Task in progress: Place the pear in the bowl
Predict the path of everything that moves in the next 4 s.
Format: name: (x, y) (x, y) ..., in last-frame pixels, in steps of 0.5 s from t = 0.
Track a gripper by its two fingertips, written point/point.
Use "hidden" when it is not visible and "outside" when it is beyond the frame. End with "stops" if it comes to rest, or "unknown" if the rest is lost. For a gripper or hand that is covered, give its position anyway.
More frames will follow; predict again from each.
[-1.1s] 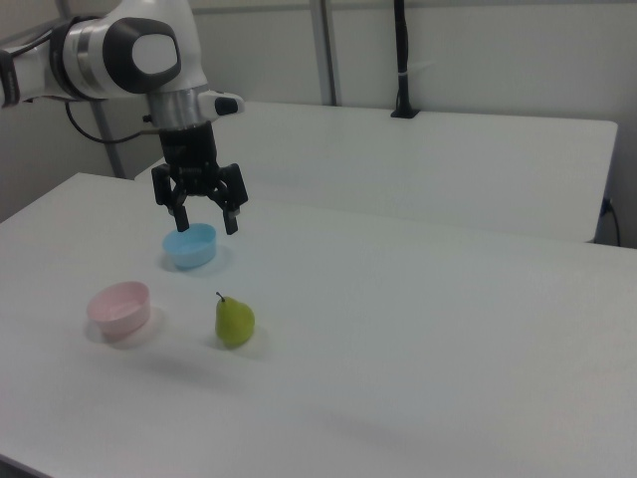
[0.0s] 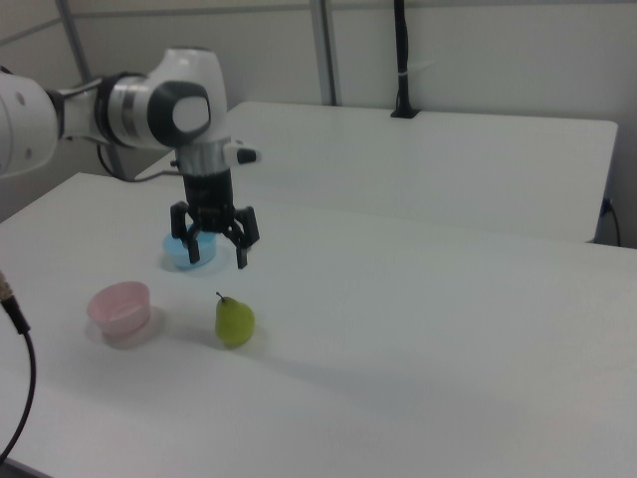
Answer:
green pear: (234, 322) (234, 322) (229, 306) (202, 290) (148, 289) (113, 290) (116, 292) stops
gripper: (242, 267)/(198, 263) (254, 310)/(213, 310) (250, 313)/(223, 313) (210, 270)/(182, 270) (127, 264)/(100, 265) (131, 285)/(102, 287) (139, 260)/(98, 262) (210, 210)/(170, 204) unknown

